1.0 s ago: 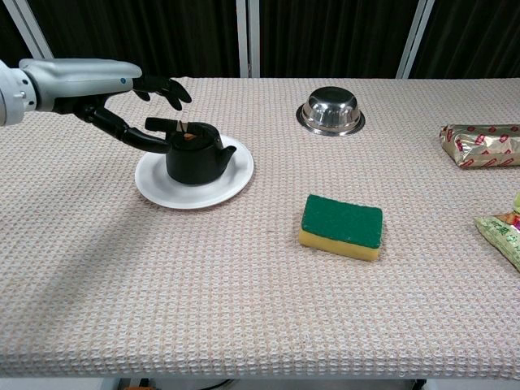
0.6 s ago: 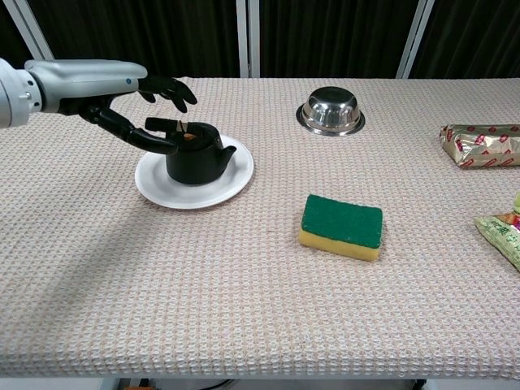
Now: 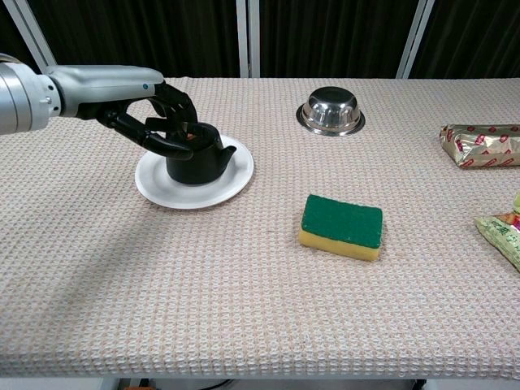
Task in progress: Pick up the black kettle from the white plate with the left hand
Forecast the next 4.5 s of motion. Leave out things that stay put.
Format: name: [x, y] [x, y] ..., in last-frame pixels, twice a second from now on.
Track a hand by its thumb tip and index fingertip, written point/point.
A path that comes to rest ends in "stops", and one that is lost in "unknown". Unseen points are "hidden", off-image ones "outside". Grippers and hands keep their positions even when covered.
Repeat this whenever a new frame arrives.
black kettle: [195, 153] [195, 153] [193, 156] [185, 161] [179, 155] [178, 148] [179, 147] [178, 144] [172, 133] [170, 120]
left robot hand: [191, 154]/[193, 128] [198, 158]/[192, 135] [196, 171]/[187, 139] [198, 167]/[190, 133] [211, 140]/[188, 103] [211, 126]/[184, 95] [211, 109]/[183, 94] [207, 103]/[182, 93] [204, 101]/[181, 88] [206, 98]/[182, 83]

